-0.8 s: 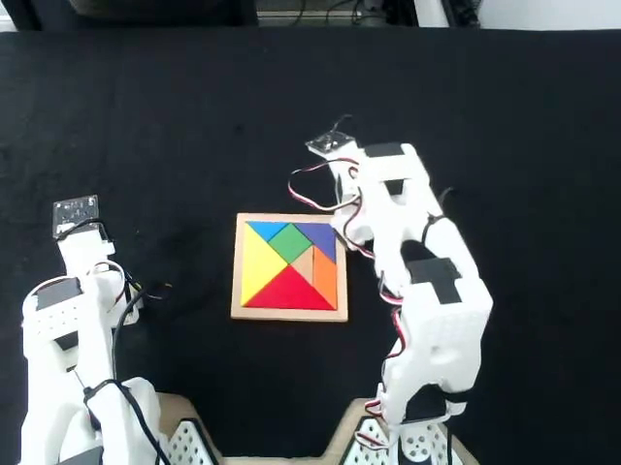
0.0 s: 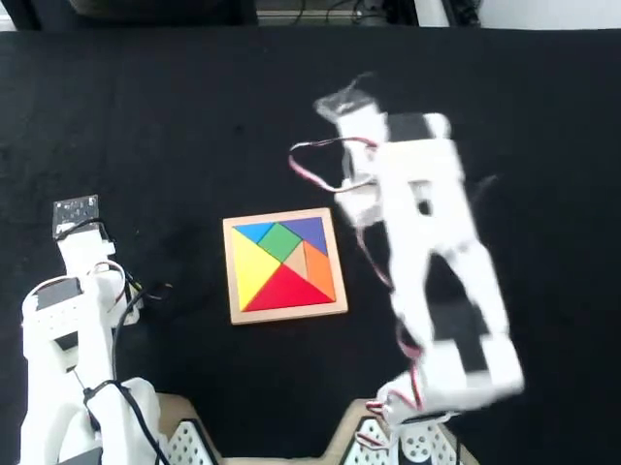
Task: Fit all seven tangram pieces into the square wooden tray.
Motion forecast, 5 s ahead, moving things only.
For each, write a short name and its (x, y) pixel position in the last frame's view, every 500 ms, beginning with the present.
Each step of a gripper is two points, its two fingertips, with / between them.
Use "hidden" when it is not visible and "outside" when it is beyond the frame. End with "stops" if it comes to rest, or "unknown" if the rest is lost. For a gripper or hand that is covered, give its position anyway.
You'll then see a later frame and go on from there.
left gripper: (136, 295)/(124, 298) (161, 242)/(147, 246) (152, 236)/(139, 240) (155, 255)/(142, 257) (167, 267)/(155, 269) (172, 274)/(160, 276) (183, 300)/(172, 300) (190, 303)/(178, 302) (188, 303)/(176, 302) (182, 302)/(170, 301) (181, 302)/(170, 301)
right gripper: (346, 204)/(358, 201) (419, 232)/(433, 229) (429, 239)/(442, 237) (421, 236)/(434, 234) (404, 253)/(417, 251) (395, 274)/(407, 273) (389, 300)/(402, 298) (375, 306)/(388, 302) (374, 305)/(387, 302) (380, 302)/(392, 300) (380, 302)/(393, 300)

